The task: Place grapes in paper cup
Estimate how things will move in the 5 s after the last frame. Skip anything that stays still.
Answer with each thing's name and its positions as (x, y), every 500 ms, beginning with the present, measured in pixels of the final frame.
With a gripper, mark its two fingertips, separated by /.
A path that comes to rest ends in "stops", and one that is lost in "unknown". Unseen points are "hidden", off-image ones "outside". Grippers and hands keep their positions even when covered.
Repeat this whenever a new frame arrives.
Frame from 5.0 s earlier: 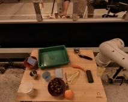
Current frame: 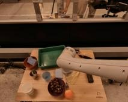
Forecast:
robot's right gripper: (70, 80)/(63, 67) (67, 81)/(61, 67) (66, 82)/(60, 68) (66, 83)/(61, 69) (65, 84)/(60, 70) (64, 85)/(60, 70) (63, 85)/(60, 71) (62, 85)/(59, 71) (62, 85)/(60, 70) (61, 85)/(60, 70) (61, 85)/(61, 70)

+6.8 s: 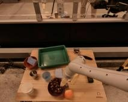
robot's right gripper: (62, 84)/(64, 70) (59, 86)/(59, 72) (56, 89)/(56, 74) (55, 90)/(56, 76) (55, 90)/(55, 78) (54, 89)/(55, 78) (55, 85)/(55, 82) (57, 84)/(57, 81) (56, 82)/(56, 81) (55, 83)/(56, 77) (56, 86)/(57, 73)

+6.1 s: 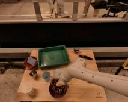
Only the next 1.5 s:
robot's right gripper: (58, 85)/(59, 73) (61, 85)/(62, 70) (62, 85)/(64, 70) (60, 89)/(61, 73)

